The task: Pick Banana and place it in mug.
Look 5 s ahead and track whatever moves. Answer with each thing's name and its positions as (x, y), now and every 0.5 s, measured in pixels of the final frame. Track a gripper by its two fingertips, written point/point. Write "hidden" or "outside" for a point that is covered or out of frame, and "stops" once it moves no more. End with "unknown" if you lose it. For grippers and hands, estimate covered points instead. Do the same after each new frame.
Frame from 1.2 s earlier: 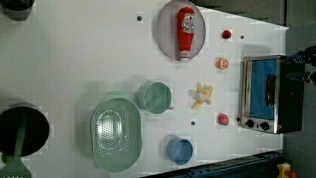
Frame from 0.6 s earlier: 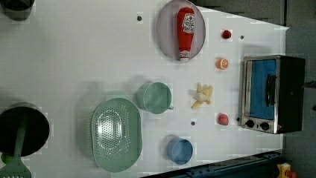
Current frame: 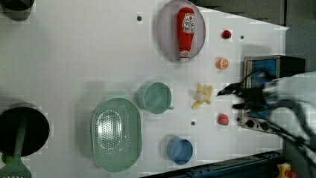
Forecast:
peeled yellow toy banana: (202, 95) (202, 95) (202, 95) (203, 95) (212, 96) (227, 99) (225, 105) (199, 111) (168, 116) (157, 103) (152, 97)
black two-finger gripper: (217, 94)/(233, 106) (197, 100)/(213, 104) (196, 95)/(208, 97) (199, 92)/(205, 94) (209, 92)/(214, 94) (225, 94)/(230, 96) (223, 99)/(228, 101) (197, 104)/(202, 106) (165, 108)/(171, 111) (164, 105)/(179, 113) outside

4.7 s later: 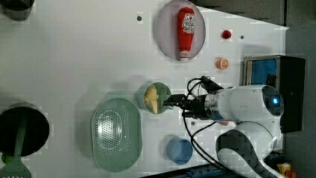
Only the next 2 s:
black two-finger gripper: (163, 104)/(182, 114) outside outside outside (302, 84)/(315, 99)

